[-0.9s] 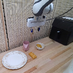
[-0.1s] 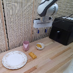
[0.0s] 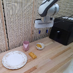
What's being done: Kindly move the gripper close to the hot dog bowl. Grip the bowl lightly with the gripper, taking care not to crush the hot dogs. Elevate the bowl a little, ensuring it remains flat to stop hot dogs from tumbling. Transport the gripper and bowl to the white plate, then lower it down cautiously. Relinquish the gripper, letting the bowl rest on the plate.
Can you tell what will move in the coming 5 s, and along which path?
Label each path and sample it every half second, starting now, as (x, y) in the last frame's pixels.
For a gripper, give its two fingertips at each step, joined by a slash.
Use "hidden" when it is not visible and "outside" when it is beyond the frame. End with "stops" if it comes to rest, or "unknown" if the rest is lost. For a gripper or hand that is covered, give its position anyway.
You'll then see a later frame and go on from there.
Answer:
small white bowl with hot dogs: (40, 46) (40, 46) (40, 46) (40, 46) (40, 46) (41, 46) (41, 46) (42, 44) (42, 38) (40, 33) (34, 31)
gripper: (47, 32)/(40, 33) (50, 34)/(44, 35) (50, 39)/(44, 39) (50, 43)/(44, 43) (50, 46)/(44, 47) (49, 47)/(44, 48) (47, 47)/(46, 47) (46, 44)/(46, 44) (48, 38)/(47, 38) (45, 33)/(44, 33) (39, 30)/(39, 30)

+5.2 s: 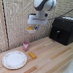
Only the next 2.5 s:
small white bowl with hot dogs: (32, 30) (23, 34) (16, 43) (14, 53) (14, 57) (14, 58)
gripper: (37, 30)/(37, 30) (29, 33)/(29, 34) (22, 42)/(22, 42) (19, 52)/(19, 52) (18, 58)/(18, 58) (20, 56)/(17, 57)

